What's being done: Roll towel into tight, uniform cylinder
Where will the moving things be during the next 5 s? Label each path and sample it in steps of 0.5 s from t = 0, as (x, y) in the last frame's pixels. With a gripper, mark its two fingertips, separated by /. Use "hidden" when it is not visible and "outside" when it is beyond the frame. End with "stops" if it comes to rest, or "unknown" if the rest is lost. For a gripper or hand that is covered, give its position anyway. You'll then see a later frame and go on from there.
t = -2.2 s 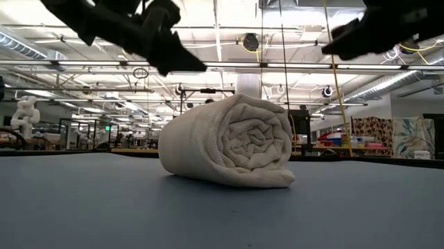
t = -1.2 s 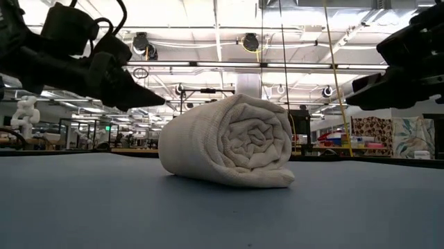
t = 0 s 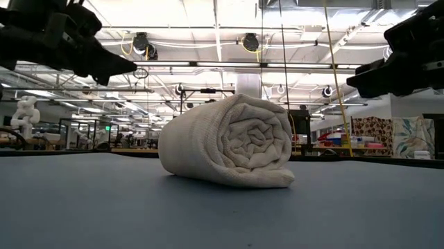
robot's left gripper: (137, 66)/(137, 66) (125, 63)/(124, 62) (122, 73)/(122, 73) (115, 68)/(115, 67) (112, 61)/(112, 61) (112, 56)/(112, 56) (113, 62)/(113, 62) (113, 63)/(112, 62) (112, 63)/(112, 62) (111, 59)/(111, 59) (110, 59)/(110, 58)
robot's right gripper: (346, 85)/(346, 85) (347, 83)/(347, 83) (348, 88)/(348, 88) (348, 78)/(348, 78) (352, 65)/(352, 65) (350, 71)/(350, 71) (352, 79)/(352, 79) (356, 63)/(356, 63) stops

